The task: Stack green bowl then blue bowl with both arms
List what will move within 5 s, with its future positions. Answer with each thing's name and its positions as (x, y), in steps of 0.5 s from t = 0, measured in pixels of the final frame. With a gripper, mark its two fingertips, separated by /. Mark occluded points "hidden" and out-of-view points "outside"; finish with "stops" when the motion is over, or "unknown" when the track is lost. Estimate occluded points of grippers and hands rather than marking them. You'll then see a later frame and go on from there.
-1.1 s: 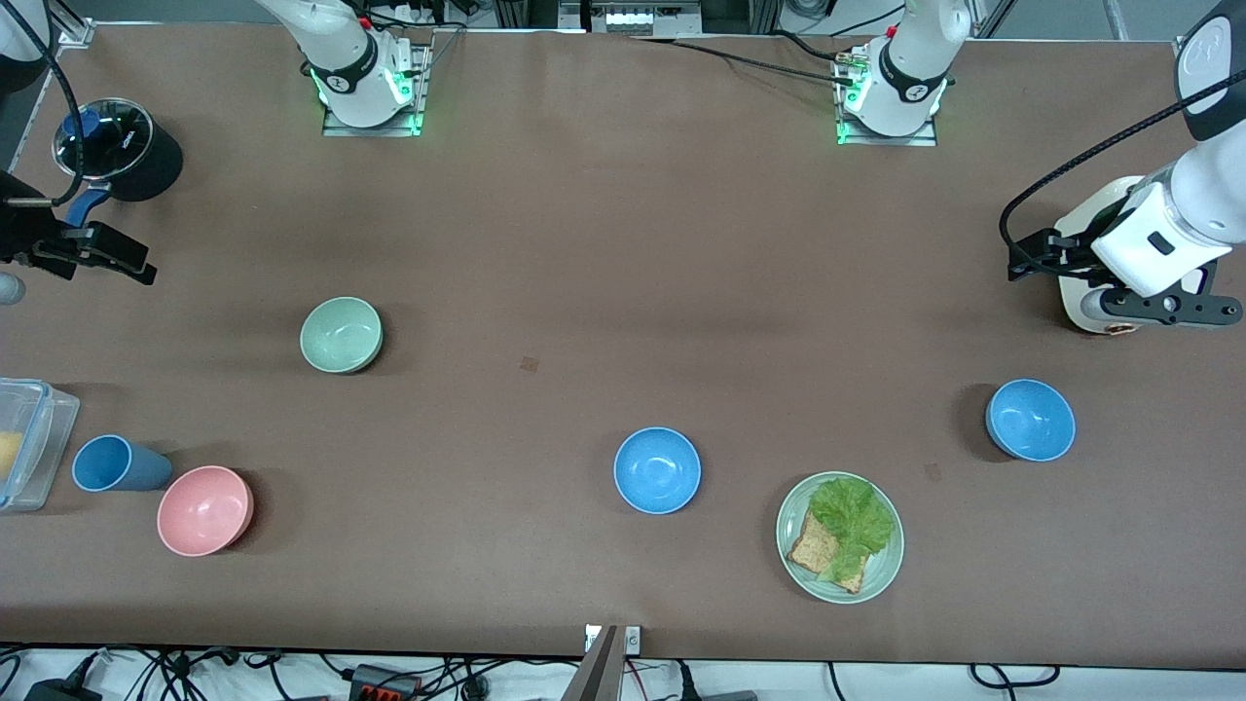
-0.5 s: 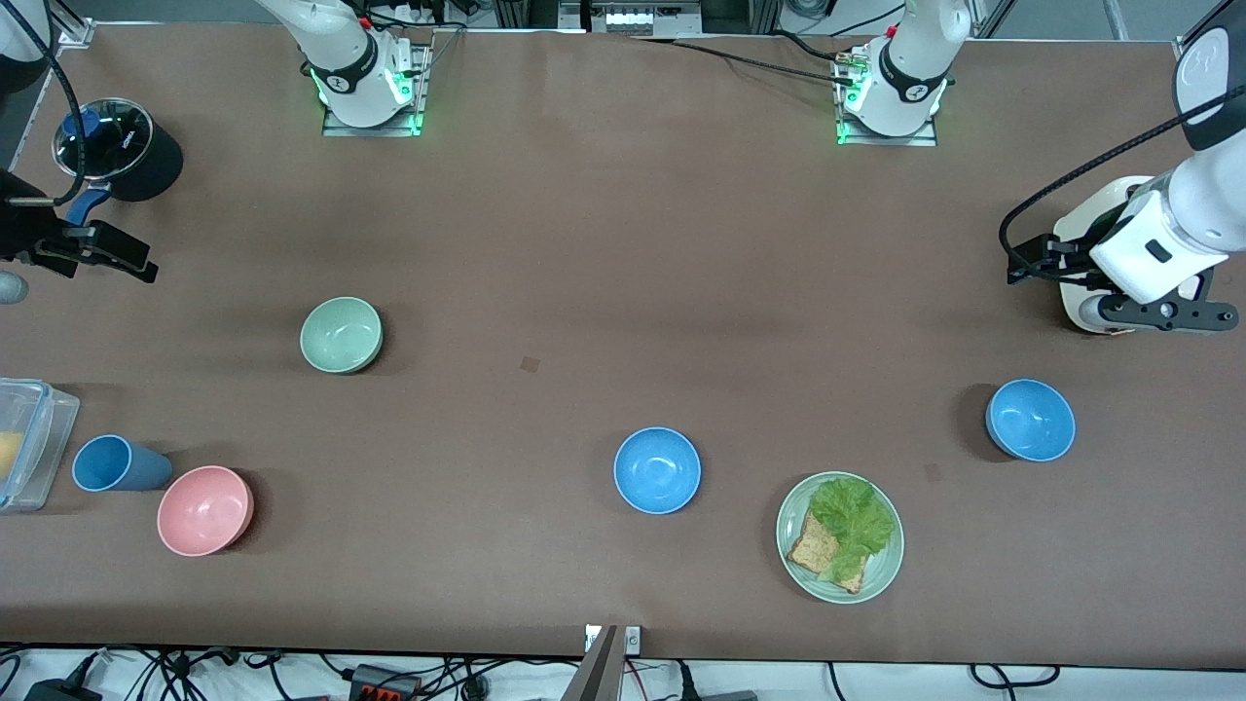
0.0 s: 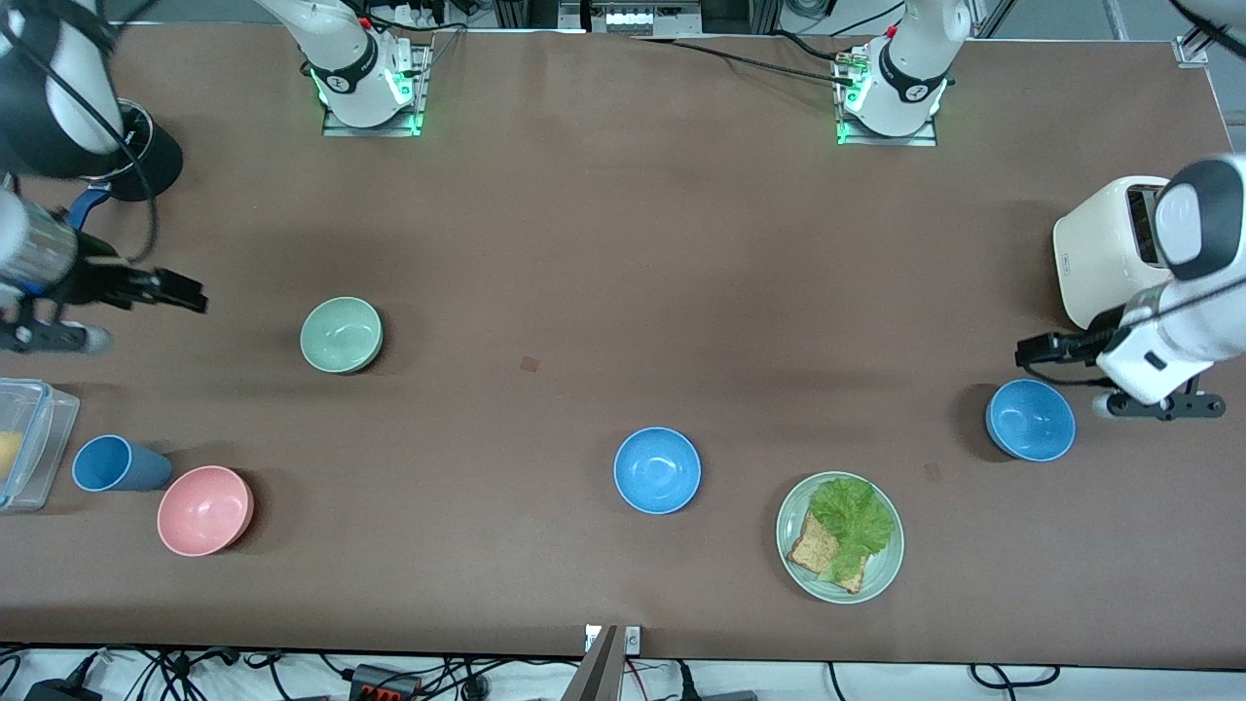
green bowl: (341, 335) (341, 335) (341, 335) (373, 334) (465, 331) (556, 326) (622, 295) (634, 282) stops
blue bowl: (1030, 421) (1030, 421) (1030, 421) (1030, 421) (1030, 421) (1029, 421) (1022, 411) (969, 368) (844, 318) (707, 296) (645, 289)
robot's left gripper: (1019, 360)/(1083, 360) (1025, 400)/(1085, 401) (1051, 421)/(1110, 431) (1046, 425)/(1099, 439) (1047, 429)/(1088, 442) (1051, 432)/(1068, 437) (1056, 428)/(1059, 429) (1030, 381)/(1032, 381) (888, 317)/(892, 318) (736, 294)/(739, 294) (686, 298)/(689, 298)
robot's right gripper: (133, 302)/(201, 306) (227, 350)/(283, 352) (275, 332)/(322, 335) (300, 331)/(313, 332) (359, 351)/(361, 351) (517, 324)/(519, 324) (579, 297)/(582, 297) (589, 284)/(600, 284) (506, 319)/(560, 323) (350, 349)/(415, 366) (258, 359)/(318, 380)

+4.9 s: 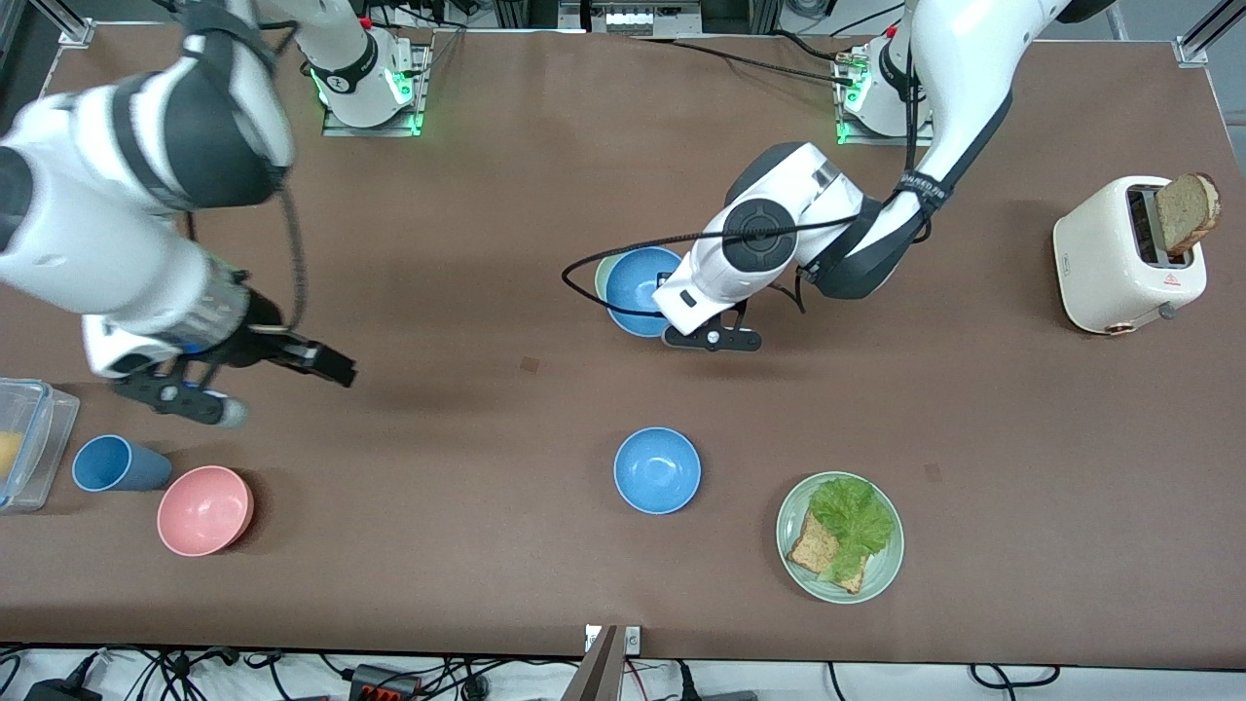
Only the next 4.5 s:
robot's left gripper: (689, 296)/(692, 296) (675, 291)/(678, 291) (670, 281)/(673, 281) (665, 277)/(670, 278) (670, 290)/(688, 291) (740, 320)/(764, 322) (868, 345)/(929, 360) (962, 301)/(1038, 319) (978, 260)/(1054, 271) (976, 265)/(1047, 277)
robot's right gripper: (283, 359)/(344, 379) (112, 347)/(180, 361) (38, 304)/(114, 308) (61, 282)/(137, 287) (78, 258)/(153, 262) (85, 262)/(160, 265) (82, 262)/(158, 264) (88, 261)/(164, 263) stops

